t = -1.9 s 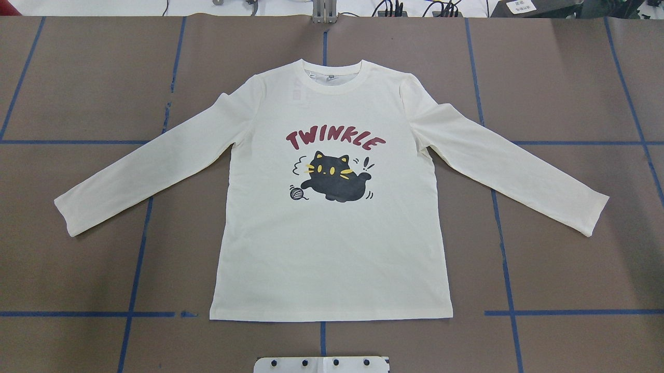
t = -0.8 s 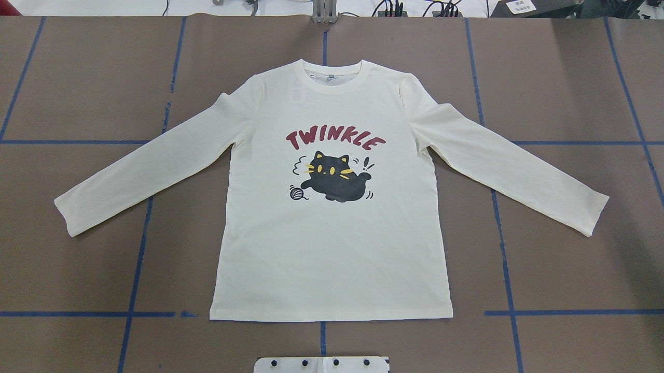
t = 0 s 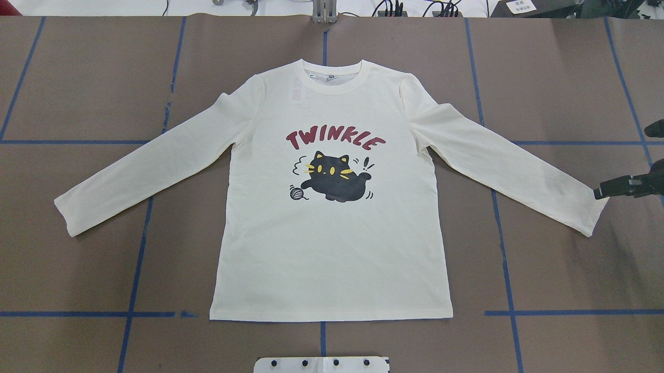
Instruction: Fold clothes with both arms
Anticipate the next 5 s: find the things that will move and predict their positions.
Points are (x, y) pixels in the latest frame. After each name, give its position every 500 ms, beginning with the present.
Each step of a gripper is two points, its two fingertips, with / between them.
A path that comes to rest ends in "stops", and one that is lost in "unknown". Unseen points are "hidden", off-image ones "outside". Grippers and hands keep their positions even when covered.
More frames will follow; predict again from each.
white long-sleeve shirt: (332, 191) (332, 191) (332, 191) (332, 191) (332, 191) (332, 191) (331, 191) (325, 189) (318, 188) (311, 189) (309, 190)
robot's right gripper: (596, 195)/(632, 194) (586, 209)/(621, 206) (580, 217)/(614, 213) (580, 218)/(613, 215) (582, 217)/(599, 215) (586, 215)/(590, 214) (580, 203)/(581, 202) (518, 154)/(519, 154) (427, 86)/(428, 87) (320, 42)/(321, 42) (267, 87)/(268, 87)

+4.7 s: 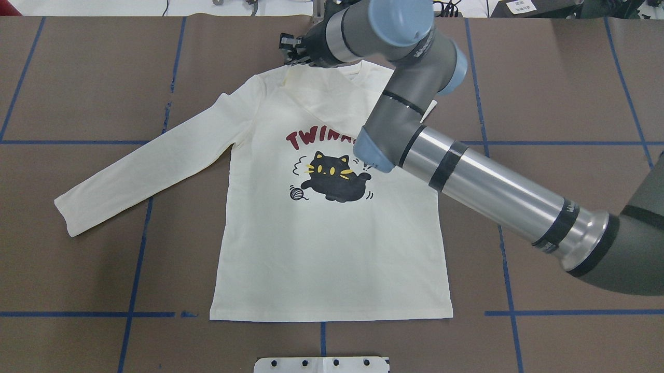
robot's left gripper: outside outside outside outside outside outside/(21, 161) (38, 218)/(75, 201) (44, 229)/(83, 214) stops
robot's right gripper: (289, 60)/(290, 60) (263, 92)/(264, 92) (218, 82)/(237, 86) (209, 83)/(250, 91) (274, 88)/(313, 98) (369, 89)/(410, 93) (479, 104)/(521, 99) (534, 115)/(575, 109) stops

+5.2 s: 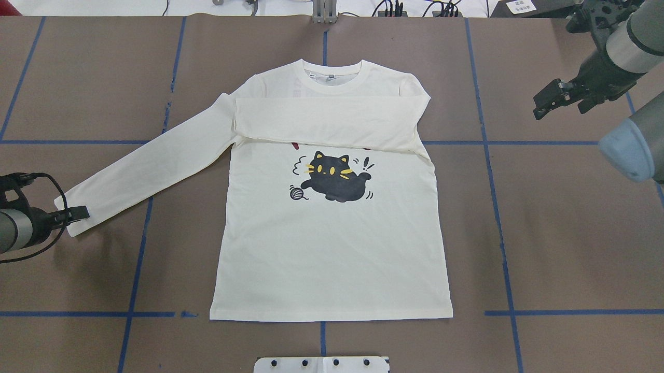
white long-sleeve shirt: (308, 193) (308, 193) (308, 193) (308, 193) (309, 193) (310, 192) (316, 191) (322, 190) (328, 191) (332, 193) (333, 194)
robot's left gripper: (46, 226)/(84, 215) (47, 224)/(82, 213) (54, 222)/(80, 213) (60, 219)/(81, 213) (71, 212)/(72, 211) (72, 192)/(73, 192) (114, 139)/(116, 139) (188, 85)/(189, 85) (289, 28)/(290, 27) (328, 20)/(329, 19) (350, 41)/(352, 41)
robot's right gripper: (537, 116)/(578, 110) (536, 116)/(578, 110) (537, 116)/(578, 110) (537, 116)/(578, 110) (537, 116)/(578, 110) (547, 123)/(589, 117) (585, 141)/(629, 137) (604, 152)/(649, 148) stops

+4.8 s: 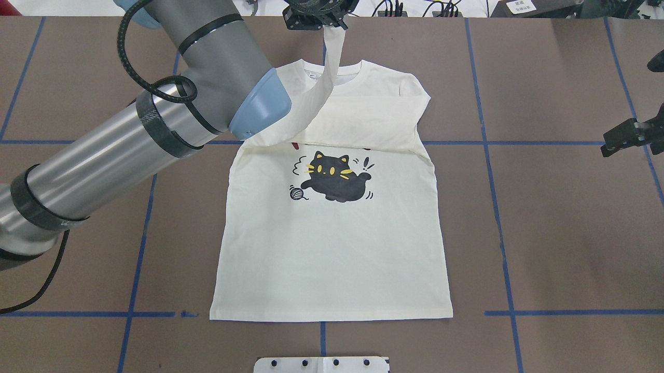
robot's left gripper: (342, 28)/(343, 27) (379, 70)/(380, 70) (430, 118)/(442, 111) (406, 121)/(444, 103) (345, 135)/(385, 125) (239, 156)/(284, 157) (211, 160)/(258, 164) (211, 157)/(258, 161) (209, 154)/(257, 157) (209, 152)/(256, 156) (204, 159)/(251, 162)
robot's right gripper: (605, 153)/(651, 150) (604, 151)/(649, 149) (600, 149)/(646, 147) (589, 142)/(634, 141) (524, 164)/(566, 168) (455, 238)/(496, 248) (430, 293)/(470, 302) (429, 300)/(468, 309) (434, 306)/(459, 311) (443, 313)/(446, 314) (441, 311)/(442, 311)

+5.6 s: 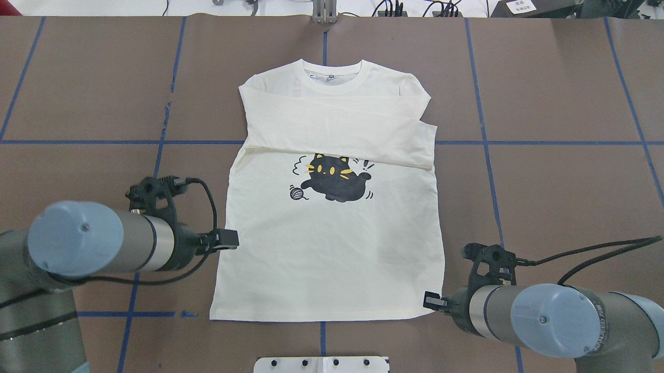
white long-sleeve shirt: (333, 195) (333, 195) (333, 195) (333, 195) (333, 195) (333, 195) (332, 195) (332, 196) (331, 206) (328, 237) (331, 254)
robot's left gripper: (192, 252)/(234, 242) (198, 311)/(239, 298) (195, 316)/(235, 304) (195, 315)/(233, 304) (199, 313)/(231, 304) (206, 311)/(227, 305) (219, 308)/(225, 306) (220, 306)/(223, 306) (220, 316)/(222, 315) (208, 345)/(210, 345) (212, 363)/(215, 363)
robot's right gripper: (436, 304)/(437, 304) (436, 300)/(436, 301) (435, 299)/(436, 299) (436, 296)/(437, 296) (436, 295)/(437, 295) (437, 294)/(438, 294) (438, 294)/(439, 294) (438, 294)/(439, 295) (441, 301)/(442, 301) (459, 345)/(460, 345) (466, 362)/(467, 362)

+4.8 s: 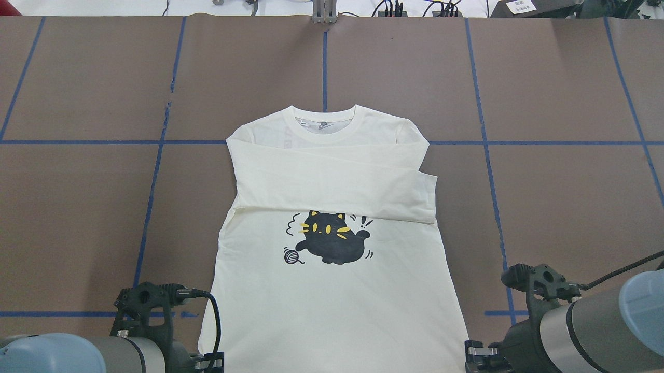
white long-sleeve shirt: (331, 255) (331, 246) (332, 202) (329, 195) (325, 178) stops
robot's left gripper: (206, 361)/(209, 361) (219, 327)/(222, 327) (203, 262)/(206, 262) (210, 196)/(212, 195) (209, 138)/(211, 137) (212, 124)/(214, 123) (230, 119)/(232, 119) (221, 125)/(245, 116) (215, 125)/(253, 112) stops
robot's right gripper: (468, 368)/(469, 369) (457, 321)/(458, 321) (464, 248)/(465, 248) (445, 190)/(446, 190) (440, 141)/(441, 142) (432, 122)/(433, 122) (430, 125)/(430, 125) (423, 125)/(437, 130) (403, 156)/(439, 168) (414, 201)/(451, 211) (419, 216)/(439, 221)

